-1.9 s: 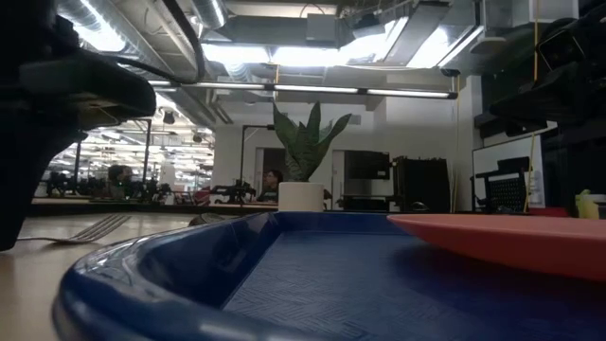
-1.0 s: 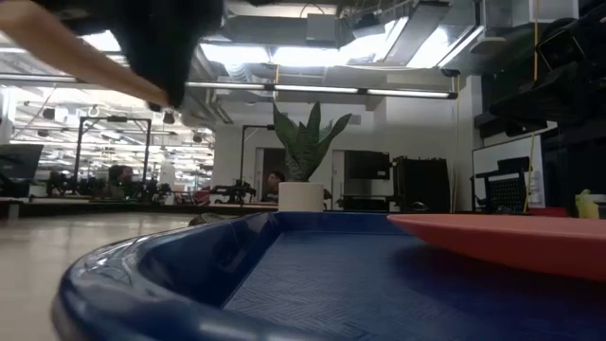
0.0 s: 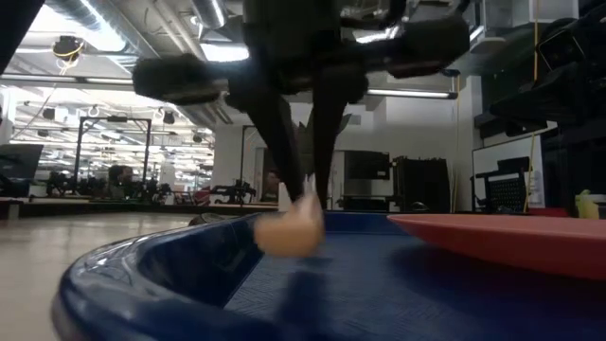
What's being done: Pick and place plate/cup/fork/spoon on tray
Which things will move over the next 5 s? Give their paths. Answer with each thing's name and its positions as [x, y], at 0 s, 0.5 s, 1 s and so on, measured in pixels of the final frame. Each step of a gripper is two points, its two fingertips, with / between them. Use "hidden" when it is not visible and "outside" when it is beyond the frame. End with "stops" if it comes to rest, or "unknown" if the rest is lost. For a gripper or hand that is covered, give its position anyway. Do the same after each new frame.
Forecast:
fork with a wooden handle: [294, 224] [309, 246] [321, 263] stops
metal spoon: [209, 223] [209, 223] [209, 223] [209, 223] [209, 223] [206, 223] [201, 224] [199, 224] [198, 224] [236, 183] [314, 147]
robot's left gripper: [310, 209]/[318, 209] [301, 232]/[324, 230] [269, 186]/[291, 186] [227, 164]/[246, 166] [186, 219]/[206, 223] [190, 235]/[209, 238] [184, 198]/[203, 201] [183, 218]/[201, 222] [176, 252]/[188, 254] [180, 182]/[180, 183] [321, 156]/[321, 156]

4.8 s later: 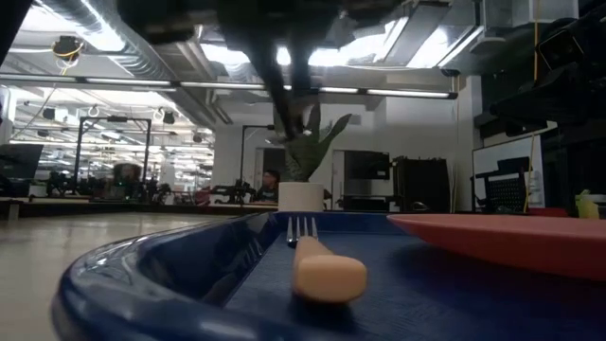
metal spoon: [294, 123] [344, 182] [374, 226] [390, 260] [385, 259] [386, 260] [390, 260] [385, 259] stops
robot's left gripper: [289, 132]/[289, 132] [355, 193]/[355, 193] [376, 244]/[376, 244] [374, 257]/[385, 254] [373, 253]/[383, 250] [375, 256]/[384, 254] [378, 256]/[387, 254] [372, 253]/[381, 251] [367, 252]/[382, 249] [359, 221]/[386, 214] [364, 34]/[390, 17]

